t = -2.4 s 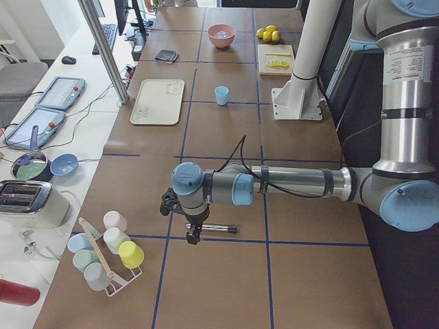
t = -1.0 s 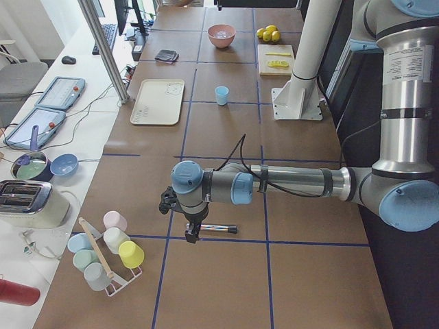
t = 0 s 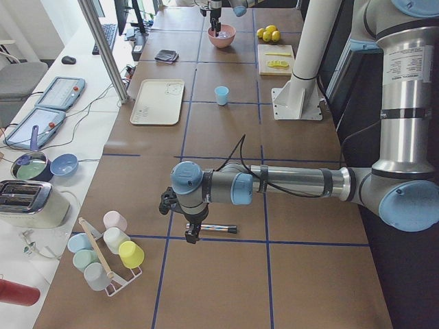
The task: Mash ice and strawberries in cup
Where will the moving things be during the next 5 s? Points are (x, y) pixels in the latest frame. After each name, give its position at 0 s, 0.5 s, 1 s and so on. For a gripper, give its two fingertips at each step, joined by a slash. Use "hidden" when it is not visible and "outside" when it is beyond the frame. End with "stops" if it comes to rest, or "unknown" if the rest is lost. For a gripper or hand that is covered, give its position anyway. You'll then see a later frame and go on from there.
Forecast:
clear ice cube: (221, 36) (221, 36) (221, 36) (221, 36) (221, 36) (221, 36) (219, 34) (218, 40) (216, 50) (214, 60) (215, 70)
robot's right gripper: (217, 36)/(214, 31) (219, 37)/(215, 32) (221, 36)/(217, 32) (222, 36)/(218, 32) (222, 37)/(219, 33) (221, 36)/(220, 34) (221, 36)/(219, 34) (217, 29)/(216, 28) (212, 32)/(211, 31) (213, 54)/(213, 52) (216, 77)/(216, 75)

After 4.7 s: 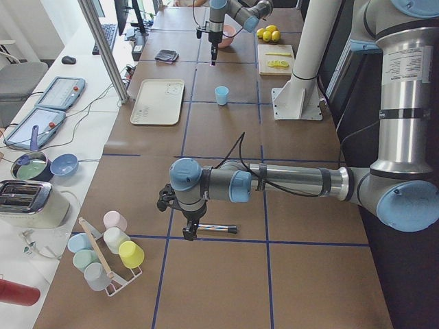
clear ice cube: (213, 64) (217, 75) (220, 85) (222, 90) hidden hidden hidden hidden hidden hidden hidden
robot's right gripper: (214, 65)/(214, 63) (218, 84)/(218, 82) (222, 90)/(222, 87) (224, 92)/(224, 85) (218, 81)/(219, 72) (212, 51)/(211, 43) (216, 27)/(214, 21) (224, 24)/(222, 17) (224, 25)/(225, 19) (226, 33)/(225, 26) (228, 35)/(226, 29)

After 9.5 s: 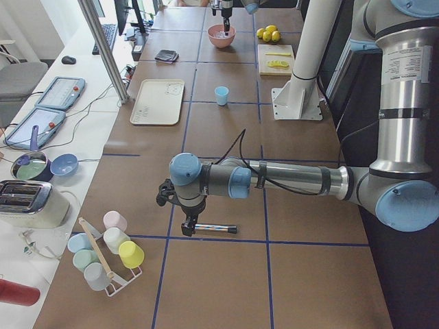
clear ice cube: (226, 35) (226, 35) (226, 35) (222, 35) (216, 35) (211, 40) (209, 58) (214, 74) (218, 88) (222, 90) hidden
robot's right gripper: (227, 35)/(226, 32) (227, 35)/(226, 32) (227, 34)/(226, 32) (226, 32)/(226, 31) (221, 28)/(221, 27) (211, 40)/(211, 39) (210, 68)/(210, 66) (216, 85)/(216, 83) (221, 88)/(221, 85) (224, 91)/(225, 85) (219, 83)/(221, 73)

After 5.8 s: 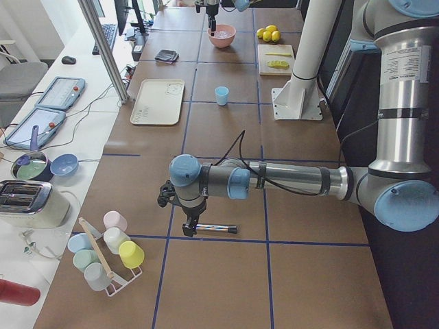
clear ice cube: (224, 35) (224, 35) (224, 35) (224, 35) (224, 35) (222, 32) (220, 28) (219, 33) (218, 54) (219, 68) (221, 80)
robot's right gripper: (214, 33)/(212, 25) (223, 29)/(219, 22) (223, 31)/(220, 24) (224, 33)/(222, 27) (225, 34)/(222, 29) (224, 34)/(223, 31) (224, 32)/(223, 30) (217, 28)/(216, 26) (217, 54)/(217, 52) (224, 77)/(224, 75) (226, 86)/(226, 84)

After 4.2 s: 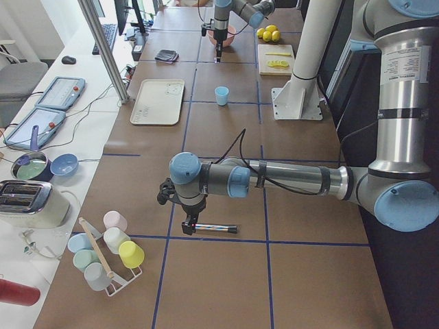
clear ice cube: (218, 61) (220, 72) (222, 84) (223, 90) hidden hidden hidden hidden hidden hidden hidden
robot's left gripper: (193, 230)/(203, 208) (194, 231)/(203, 209) (194, 232)/(203, 210) (194, 232)/(203, 210) (194, 232)/(203, 210) (193, 230)/(202, 208) (184, 222)/(194, 201) (174, 213)/(186, 192) (173, 200)/(186, 181) (190, 177)/(197, 160) (208, 175)/(212, 159)
robot's right gripper: (219, 63)/(220, 61) (225, 82)/(225, 80) (225, 88)/(225, 85) (224, 91)/(224, 82) (220, 88)/(221, 79) (201, 66)/(202, 57) (198, 31)/(195, 24) (215, 7)/(212, 2) (228, 1)/outside stops

